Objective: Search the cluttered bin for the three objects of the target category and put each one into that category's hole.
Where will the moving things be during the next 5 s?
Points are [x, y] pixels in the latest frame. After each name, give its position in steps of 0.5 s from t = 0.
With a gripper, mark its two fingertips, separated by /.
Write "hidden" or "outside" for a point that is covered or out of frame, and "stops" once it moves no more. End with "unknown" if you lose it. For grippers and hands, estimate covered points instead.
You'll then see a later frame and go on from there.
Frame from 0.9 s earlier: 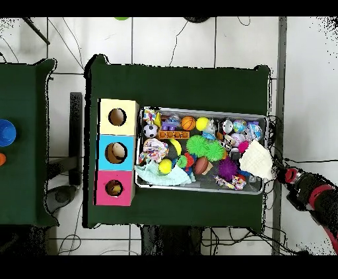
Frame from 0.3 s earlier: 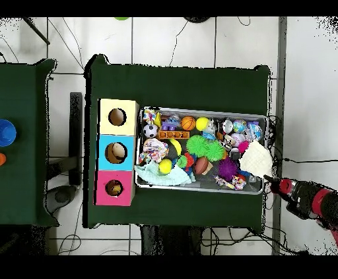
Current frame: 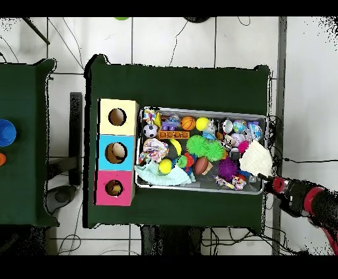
gripper: [262, 175]/[269, 176] [243, 169]/[251, 169] [221, 164]/[230, 163] [207, 151]/[216, 151] [191, 144]/[201, 143] [190, 137]/[199, 137] [194, 131]/[203, 130] [182, 127]/[192, 126] [174, 128]/[184, 127] [170, 129]/[179, 128] [168, 126]/[178, 125]

